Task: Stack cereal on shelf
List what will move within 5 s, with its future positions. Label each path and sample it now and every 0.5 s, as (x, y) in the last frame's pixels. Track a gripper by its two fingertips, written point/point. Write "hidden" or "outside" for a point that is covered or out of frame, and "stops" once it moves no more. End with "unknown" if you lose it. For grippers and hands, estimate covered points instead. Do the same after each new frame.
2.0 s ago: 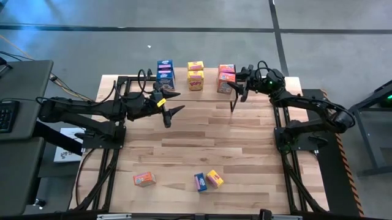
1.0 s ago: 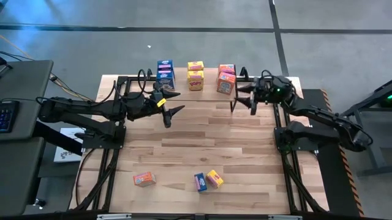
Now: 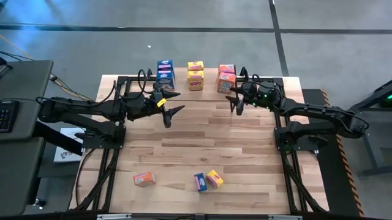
robot's left gripper: (181, 94)/(185, 105) (181, 94)/(185, 105) (181, 94)/(185, 105) (181, 94)/(185, 105) (181, 94)/(185, 105) (183, 99)/(186, 109) (183, 109)/(185, 120) stops
robot's right gripper: (226, 96)/(229, 89) (226, 96)/(229, 89) (223, 105)/(225, 97) (221, 120)/(222, 111) (223, 135)/(223, 125) (225, 142)/(223, 131) (230, 149)/(227, 138) (224, 158)/(222, 146) (215, 164)/(218, 155) (210, 170)/(213, 161) (211, 173)/(215, 163)

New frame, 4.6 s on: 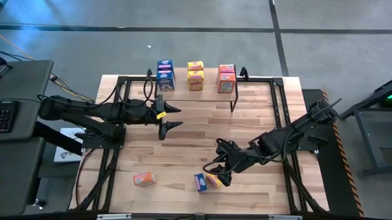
robot's right gripper: (210, 171)/(213, 162) (211, 174)/(215, 163) (213, 180)/(217, 170) (216, 181)/(222, 171) (215, 183)/(221, 174) stops

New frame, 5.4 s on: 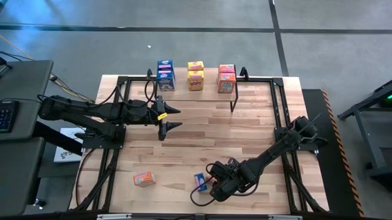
yellow cereal box: (214, 180) (215, 179) (216, 178) (215, 157) (213, 136) (205, 110) (200, 94) (198, 90) stops
robot's left gripper: (181, 112)/(182, 123) (181, 112)/(182, 123) (181, 113)/(182, 123) (180, 110)/(182, 120) (175, 101)/(180, 111) (173, 94)/(179, 104) (173, 91)/(179, 100) stops
robot's right gripper: (214, 183)/(219, 175) (215, 181)/(218, 176) (215, 179)/(218, 174) (217, 164)/(220, 159) (215, 139)/(218, 134) (209, 113)/(210, 107) (206, 96)/(206, 89) (203, 93)/(203, 87) stops

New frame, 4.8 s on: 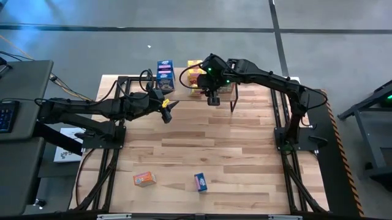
robot's left gripper: (173, 91)/(179, 101) (173, 91)/(179, 101) (173, 91)/(179, 101) (173, 91)/(179, 101) (173, 91)/(179, 101) (173, 91)/(179, 101) (173, 91)/(179, 101) (173, 91)/(179, 101) (173, 91)/(179, 101) (175, 100)/(179, 110) (166, 124)/(168, 134)
robot's right gripper: (201, 93)/(201, 88) (201, 94)/(201, 87) (200, 92)/(200, 84) (198, 91)/(199, 82) (197, 90)/(197, 81) (195, 88)/(195, 79) (198, 87)/(198, 78) (208, 96)/(208, 87) (217, 99)/(217, 90) (224, 109)/(225, 100) (225, 112)/(227, 103)

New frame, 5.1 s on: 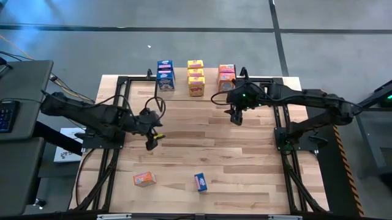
orange cereal box: (145, 179) (145, 179) (145, 179) (145, 179) (145, 179) (145, 179) (147, 177) (152, 172) (162, 162) (174, 151) (187, 142)
robot's left gripper: (163, 125)/(166, 135) (155, 139)/(158, 149) (149, 157)/(152, 167) (143, 168)/(146, 178) (143, 176)/(146, 187) (143, 172)/(146, 183) (146, 170)/(148, 177) (151, 167)/(153, 174) (160, 154)/(161, 161) (172, 146)/(172, 153) (185, 136)/(185, 143)
robot's right gripper: (225, 112)/(226, 104) (220, 110)/(222, 102) (220, 110)/(222, 102) (220, 110)/(222, 102) (219, 112)/(221, 104) (219, 112)/(221, 104) (219, 112)/(221, 104) (219, 113)/(221, 105) (218, 113)/(221, 105) (218, 119)/(219, 109) (215, 119)/(216, 109)

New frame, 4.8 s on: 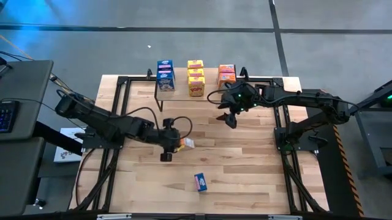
orange cereal box: (183, 144) (196, 137) (203, 132) (205, 128) (205, 125) (205, 124) (205, 124) (204, 124) (204, 125) (212, 115) (220, 100)
robot's left gripper: (180, 139)/(180, 146) (192, 131)/(192, 138) (198, 127)/(199, 135) (200, 124)/(201, 132) (201, 121)/(202, 129) (201, 121)/(202, 129) (201, 119)/(202, 127) (202, 118)/(203, 126) (204, 114)/(205, 126) (195, 107)/(196, 121) (191, 106)/(193, 119)
robot's right gripper: (217, 119)/(218, 109) (211, 126)/(209, 114) (208, 134)/(205, 122) (207, 134)/(204, 122) (207, 132)/(205, 121) (206, 130)/(205, 122) (206, 130)/(205, 122) (206, 130)/(205, 122) (206, 130)/(205, 122) (212, 121)/(212, 113) (224, 104)/(225, 95)

